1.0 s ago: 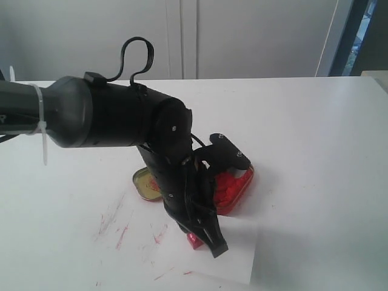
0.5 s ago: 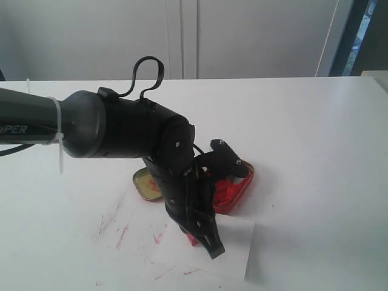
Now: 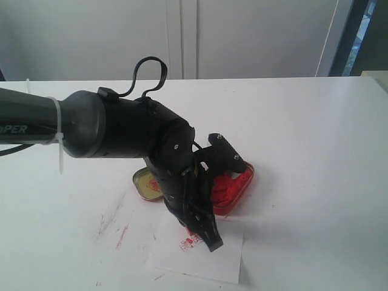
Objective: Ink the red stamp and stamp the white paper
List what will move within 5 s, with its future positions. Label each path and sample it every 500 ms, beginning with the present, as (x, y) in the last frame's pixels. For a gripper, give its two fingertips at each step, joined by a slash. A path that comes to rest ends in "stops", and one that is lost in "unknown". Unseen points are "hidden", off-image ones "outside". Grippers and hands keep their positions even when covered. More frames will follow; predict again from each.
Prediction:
red stamp: (190, 224) (189, 216) (180, 210) (178, 183) (152, 178) (117, 184) (94, 199) (83, 206) (75, 208) stops
robot's left gripper: (200, 217)/(206, 226) (198, 208)/(204, 217) (186, 204)/(193, 210) (182, 172)/(189, 173) (151, 177)/(155, 173) (114, 186)/(119, 181) (92, 198)/(98, 194) (67, 202)/(88, 189) (40, 162)/(55, 152) (62, 151)/(63, 150) (59, 203)/(61, 204)

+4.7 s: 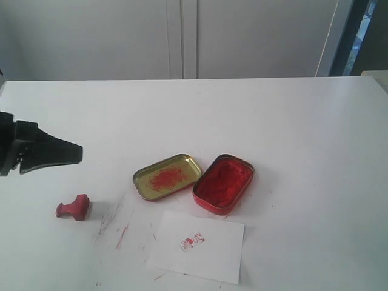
robot's left gripper: (80, 157)/(81, 156) outside outside outside outside outside outside outside outside stops

